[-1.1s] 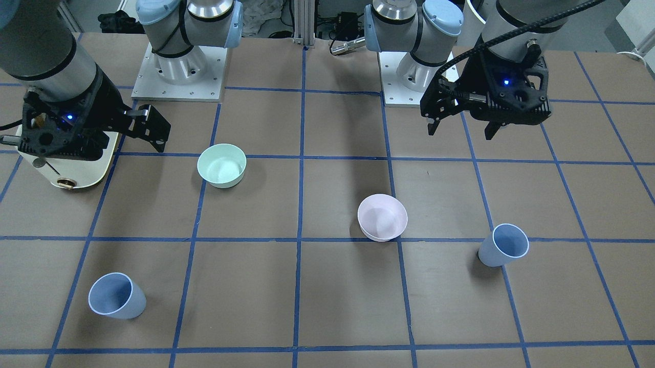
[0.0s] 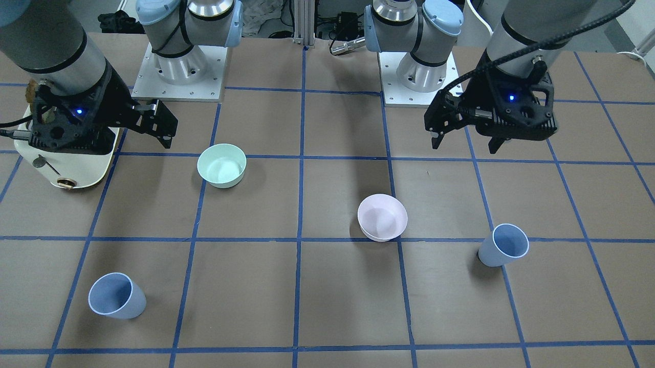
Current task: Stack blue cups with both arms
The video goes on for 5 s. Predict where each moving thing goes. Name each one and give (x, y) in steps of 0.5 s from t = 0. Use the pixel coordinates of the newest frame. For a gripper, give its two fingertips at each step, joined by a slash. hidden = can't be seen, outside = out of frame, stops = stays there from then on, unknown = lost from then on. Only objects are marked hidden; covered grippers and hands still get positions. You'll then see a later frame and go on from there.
blue cup: (504, 245) (504, 245) (504, 245) (504, 245) (501, 261) (463, 289) (389, 309) (340, 315) (291, 321) stops
blue cup: (117, 295) (117, 295) (117, 295) (117, 295) (117, 295) (116, 294) (113, 290) (105, 287) (98, 284) (175, 277) (235, 275)
robot's left gripper: (487, 152)/(435, 148) (509, 233)/(462, 232) (510, 251)/(472, 254) (499, 249)/(472, 251) (490, 256)/(488, 256) (463, 285)/(461, 285) (357, 302)/(354, 302) (291, 310)/(289, 310) (291, 307)/(272, 307) (339, 258)/(291, 255) (393, 150)/(345, 145)
robot's right gripper: (168, 145)/(117, 143) (159, 169)/(106, 167) (107, 241)/(54, 239) (100, 286)/(52, 285) (114, 292)/(69, 291) (115, 292)/(84, 291) (97, 291)/(95, 291) (78, 288)/(76, 288) (84, 284)/(81, 284) (142, 282)/(140, 282) (230, 268)/(227, 267)

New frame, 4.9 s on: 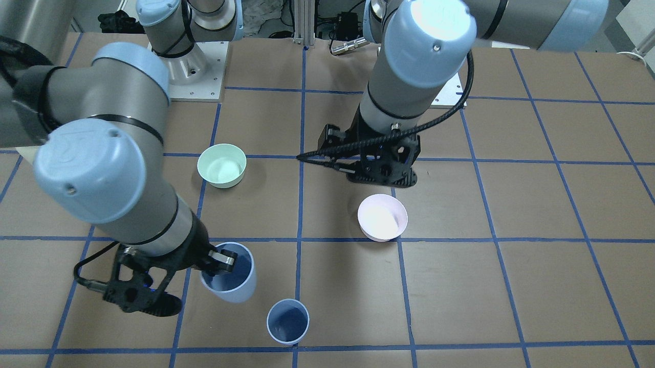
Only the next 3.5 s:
blue cup: (229, 272) (249, 282) (269, 293) (283, 307) (287, 321) stops
robot's left gripper: (379, 175)/(331, 170) (414, 136)/(368, 133) (434, 147)/(387, 144) (438, 147)/(391, 144) stops
robot's right gripper: (210, 270)/(208, 270) (251, 276)/(248, 276) (261, 291)/(259, 290) (265, 297)/(262, 296) (276, 305)/(254, 299) (261, 293)/(213, 282) (184, 250)/(130, 244) (170, 192)/(119, 185)

